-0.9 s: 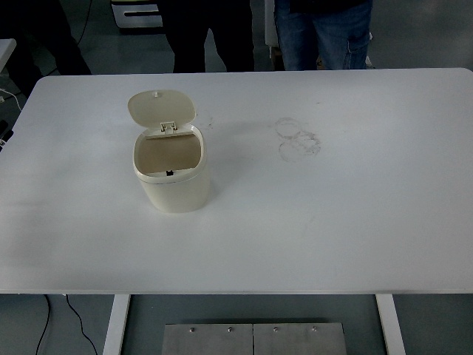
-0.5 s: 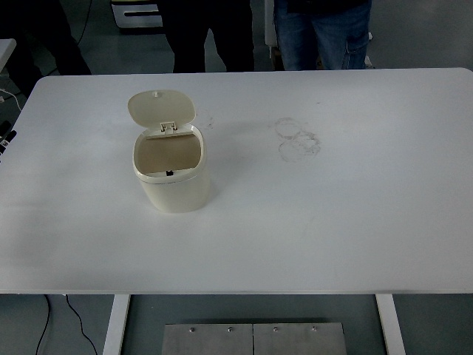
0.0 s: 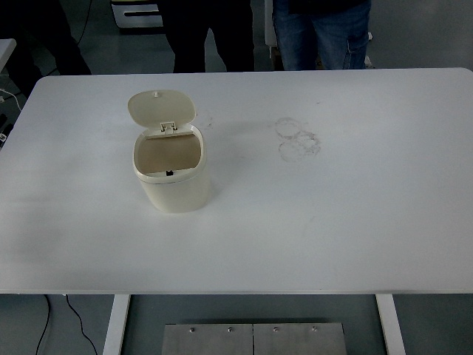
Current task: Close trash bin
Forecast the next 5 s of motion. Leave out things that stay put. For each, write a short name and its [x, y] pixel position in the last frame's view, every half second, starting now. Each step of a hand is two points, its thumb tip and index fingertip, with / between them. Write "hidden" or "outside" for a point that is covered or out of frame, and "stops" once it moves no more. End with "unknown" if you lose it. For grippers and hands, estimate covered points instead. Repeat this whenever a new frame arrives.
cream trash bin lid: [162, 109] [162, 109] [162, 109] [162, 109] [162, 109] [162, 109] [162, 109] [162, 109] [162, 111] [163, 120] [165, 133]
left robot hand: [12, 125]/[4, 116] [12, 124]/[4, 115] outside outside [52, 65]/[42, 38] [128, 76]/[131, 31] [153, 106]/[158, 64] [158, 125]/[167, 82] [155, 141]/[177, 94] [162, 159]/[184, 113] [161, 175]/[185, 131]

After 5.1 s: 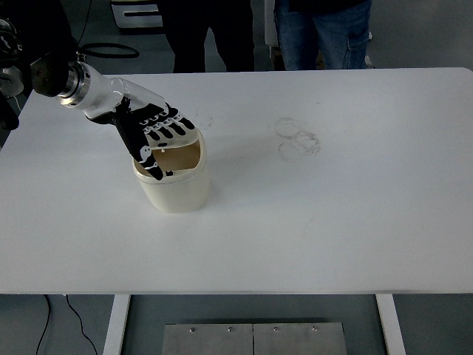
cream trash bin lid: [166, 136] [167, 144] [168, 148] stops
left robot hand: [160, 178]/[185, 135] [159, 189]/[183, 144] [158, 201]/[183, 157] [157, 206]/[181, 163] [155, 195]/[179, 151] [150, 145]/[164, 104] [93, 86]/[89, 59] [63, 76]/[58, 68] [55, 106]/[49, 95] [43, 119]/[36, 109] [38, 131]/[33, 121]

